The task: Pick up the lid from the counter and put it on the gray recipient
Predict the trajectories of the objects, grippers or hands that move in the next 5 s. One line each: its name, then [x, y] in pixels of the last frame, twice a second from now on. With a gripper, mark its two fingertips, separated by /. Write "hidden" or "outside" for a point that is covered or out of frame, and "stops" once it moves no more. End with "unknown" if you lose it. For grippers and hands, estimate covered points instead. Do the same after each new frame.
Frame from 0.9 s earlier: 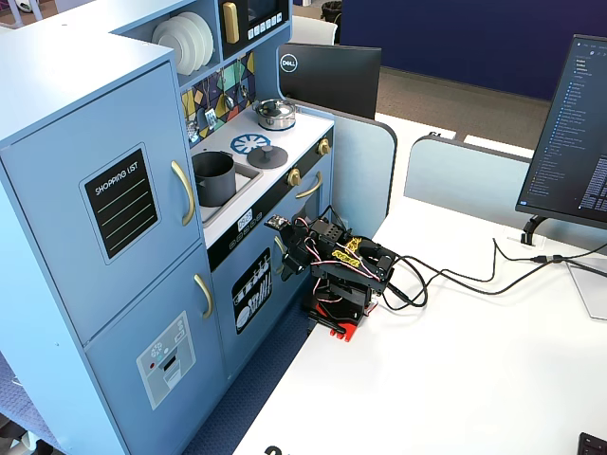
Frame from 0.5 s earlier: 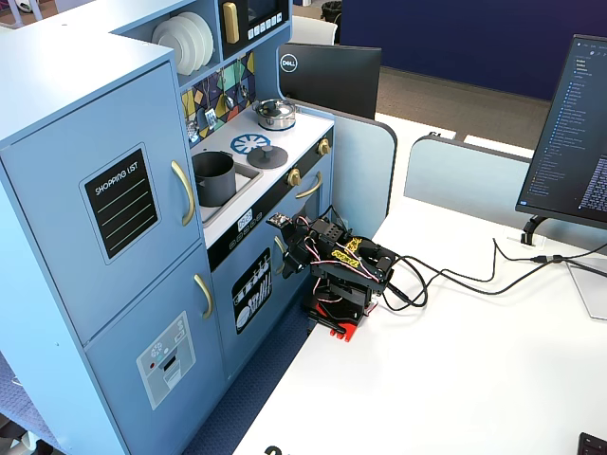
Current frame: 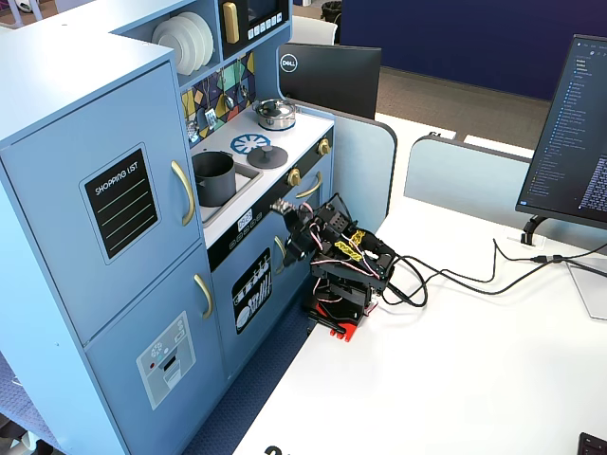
gray round lid: [267, 156] [267, 156] [267, 156] [267, 156] [267, 156] [267, 156] [270, 155] [265, 148] [249, 128] [220, 147] [213, 155]
black robot gripper: [277, 271]/[279, 270] [271, 199]/[273, 198] [267, 162]/[271, 158] [261, 158]/[271, 152] [256, 158]/[271, 151] [256, 155]/[271, 149] [263, 151]/[271, 147] [258, 143]/[266, 139] [242, 125]/[248, 120] [213, 143]/[218, 139] [205, 151]/[210, 146]

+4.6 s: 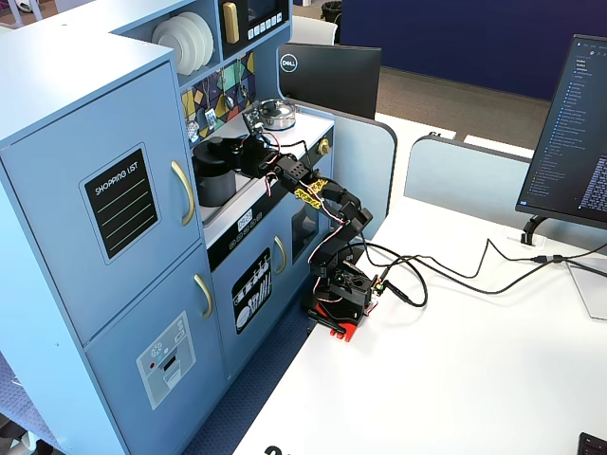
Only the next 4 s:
black robot gripper: [208, 147]/[212, 142] [205, 152]/[210, 147] [202, 157]/[207, 152] [205, 163]/[216, 155] [210, 168]/[227, 157] [225, 192]/[243, 181] [257, 242]/[264, 237] [283, 279]/[285, 278] [283, 279]/[285, 278]

